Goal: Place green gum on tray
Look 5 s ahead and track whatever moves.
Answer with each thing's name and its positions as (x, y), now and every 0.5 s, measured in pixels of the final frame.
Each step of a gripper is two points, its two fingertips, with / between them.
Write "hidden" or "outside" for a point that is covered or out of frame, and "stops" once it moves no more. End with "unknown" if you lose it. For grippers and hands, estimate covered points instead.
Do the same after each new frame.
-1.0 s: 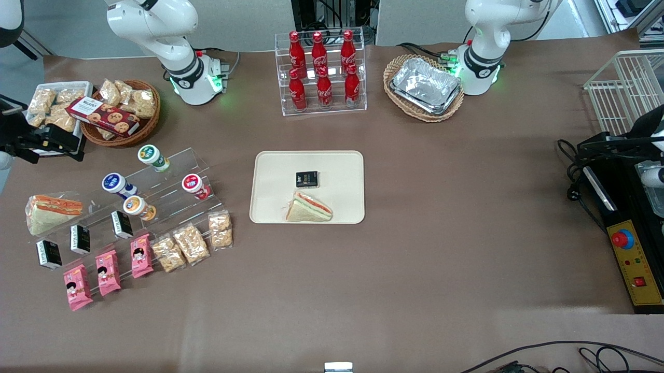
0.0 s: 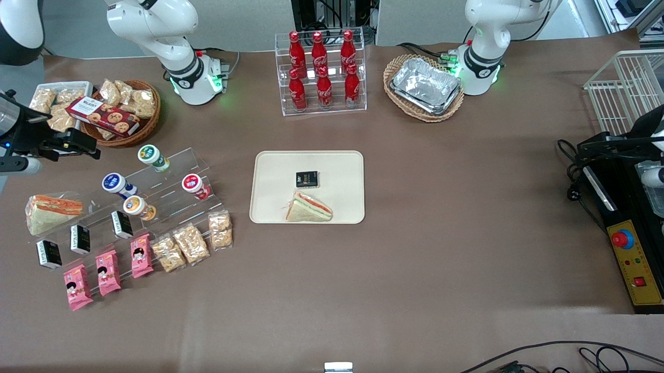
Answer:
green-lidded gum bottle: (154, 157) (154, 157) (154, 157) (154, 157) (154, 157) (154, 158) (151, 158) (140, 153) (114, 127) (149, 117) (196, 129)
gripper: (61, 158)/(99, 156) (85, 155)/(120, 153) (109, 160)/(140, 157) (121, 157)/(152, 155) (131, 160)/(160, 158) (135, 160)/(162, 158) (141, 161)/(159, 160) (131, 155)/(149, 154) (97, 126)/(118, 126) (131, 114)/(154, 116) (203, 114)/(223, 120)

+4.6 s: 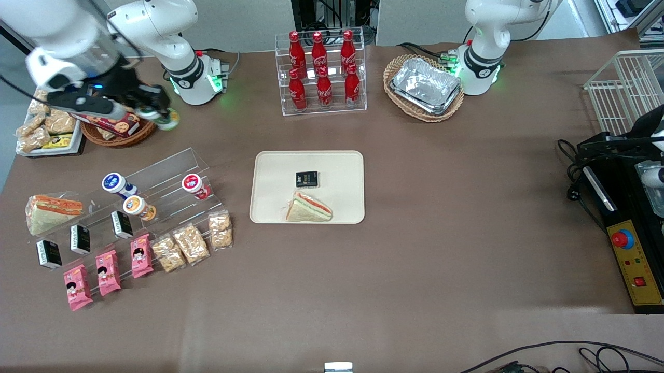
green-lidded gum bottle: (159, 116) (204, 132) (247, 146) (261, 152) (269, 161) stops
gripper: (145, 112)/(167, 116) (210, 120)/(229, 126) (239, 142)/(255, 148) (252, 147)/(267, 153) (262, 158)/(276, 164) (263, 161)/(276, 167) (258, 158)/(279, 167) (258, 159)/(279, 168) (229, 144)/(256, 153) (179, 105)/(212, 111) (88, 136)/(125, 135)

